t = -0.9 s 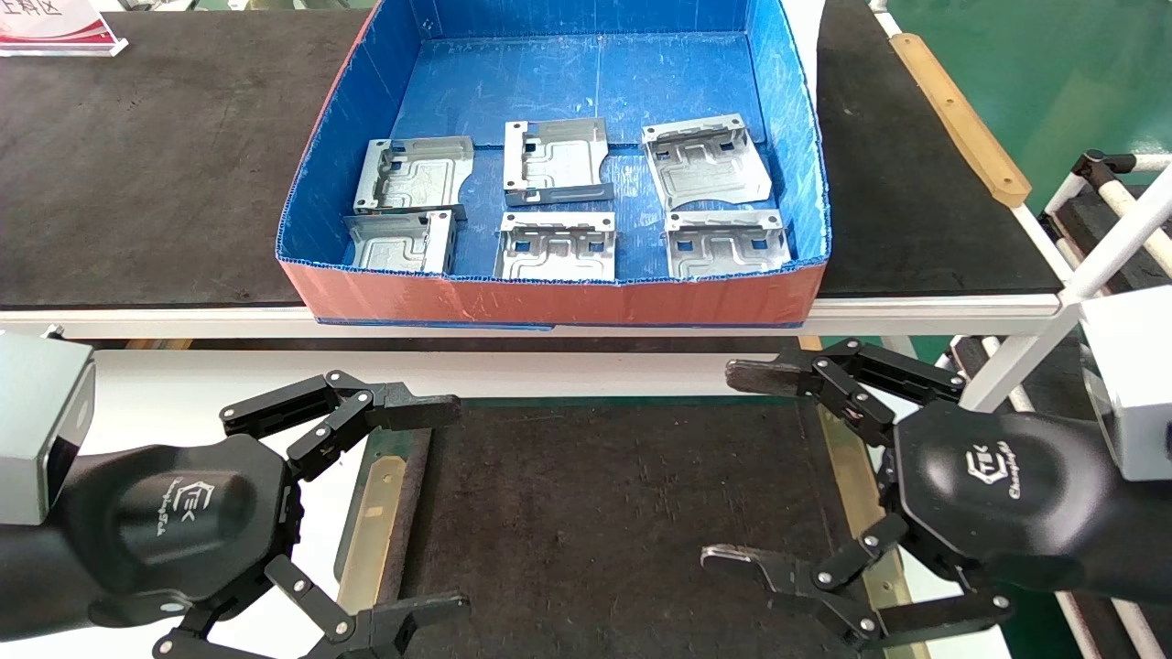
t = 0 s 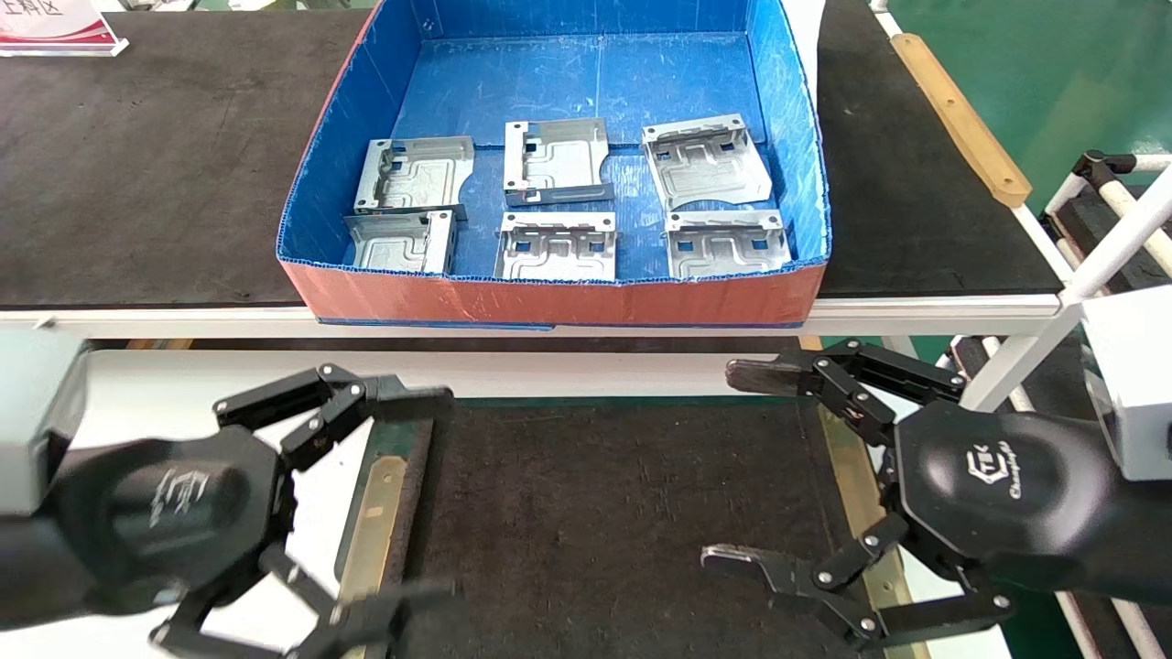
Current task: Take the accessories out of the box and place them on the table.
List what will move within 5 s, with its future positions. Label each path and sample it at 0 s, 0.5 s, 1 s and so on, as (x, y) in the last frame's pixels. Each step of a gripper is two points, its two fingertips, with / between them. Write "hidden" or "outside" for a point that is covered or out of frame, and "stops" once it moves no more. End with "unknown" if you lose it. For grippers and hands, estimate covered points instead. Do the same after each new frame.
silver metal bracket: (557, 159) (557, 159) (557, 159) (557, 159) (557, 159) (557, 159) (558, 160) (562, 163) (568, 166) (585, 150) (608, 119)
robot's left gripper: (446, 507)/(433, 377) (463, 357)/(426, 278) (491, 228)/(440, 177) (526, 143)/(468, 111) (548, 142)/(489, 112) (544, 159)/(486, 130) (542, 159)/(485, 131) (540, 154)/(496, 133) (531, 147)/(512, 137) (527, 131)/(518, 126) (552, 80)/(544, 75)
robot's right gripper: (759, 530)/(768, 394) (759, 530)/(768, 394) (759, 530)/(768, 394) (759, 530)/(768, 394) (759, 530)/(768, 394) (759, 530)/(768, 393) (758, 528)/(766, 395) (748, 512)/(756, 404) (736, 479)/(741, 427) (734, 458)/(735, 446) (734, 462)/(736, 442)

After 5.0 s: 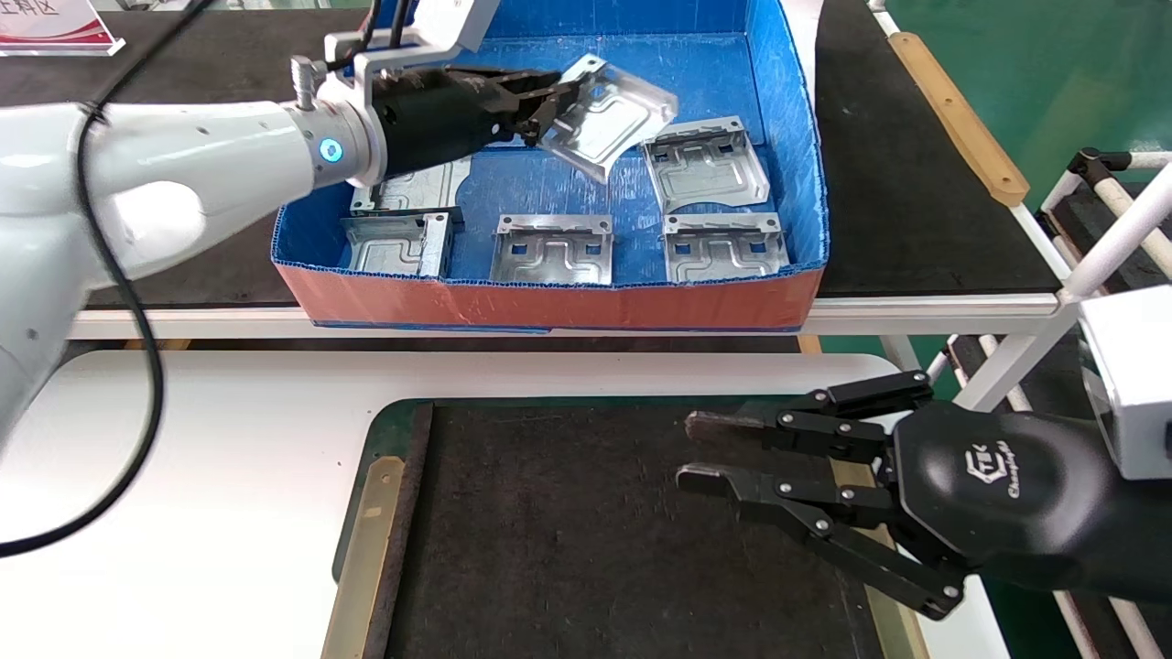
silver metal bracket: (608, 119) (597, 146) (564, 264) (561, 432) (648, 489) (710, 504) (737, 461) (771, 484) (769, 489) stops
robot's left gripper: (552, 80)/(544, 75) (559, 89)/(551, 78) (540, 177)/(536, 162) (555, 365)/(555, 350) (637, 461)/(638, 447) (690, 435)/(690, 423) (719, 412)/(718, 401) (754, 429)/(752, 418) (756, 432)/(754, 421) (760, 439)/(757, 426) (758, 445)/(753, 416)
robot's right gripper: (734, 462)/(736, 442) (737, 486)/(743, 422) (750, 516)/(759, 401) (759, 529)/(767, 394) stops

